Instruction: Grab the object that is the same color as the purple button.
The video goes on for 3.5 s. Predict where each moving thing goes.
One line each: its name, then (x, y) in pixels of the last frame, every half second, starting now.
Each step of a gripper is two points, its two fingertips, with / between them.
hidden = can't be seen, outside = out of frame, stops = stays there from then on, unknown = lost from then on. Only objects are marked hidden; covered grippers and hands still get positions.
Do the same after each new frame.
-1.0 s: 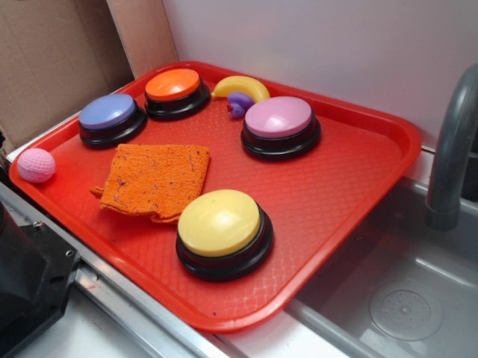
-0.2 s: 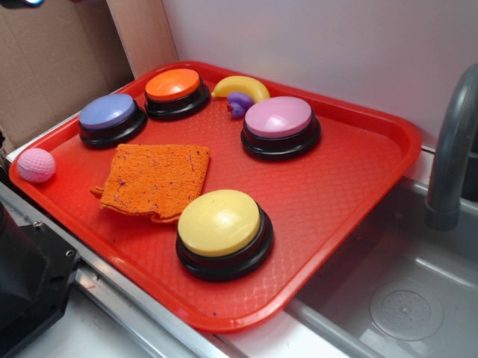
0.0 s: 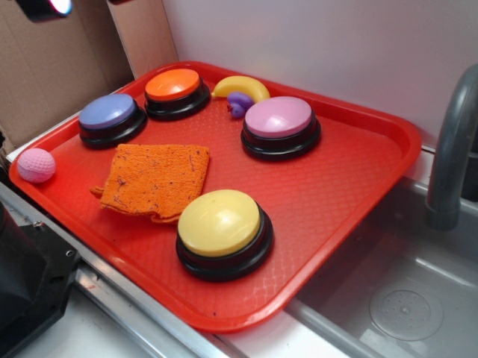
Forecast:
purple rubber duck: (240, 104) (240, 104) (240, 104) (240, 104) (240, 104) (236, 99) (217, 71) (198, 44)
robot's right gripper: (76, 20)/(137, 3) (175, 72)/(225, 47) (209, 100)/(253, 79) (218, 105)/(263, 84) (228, 119)/(275, 100) (226, 114)/(267, 97) (235, 109)/(263, 97) (202, 60)/(232, 51)

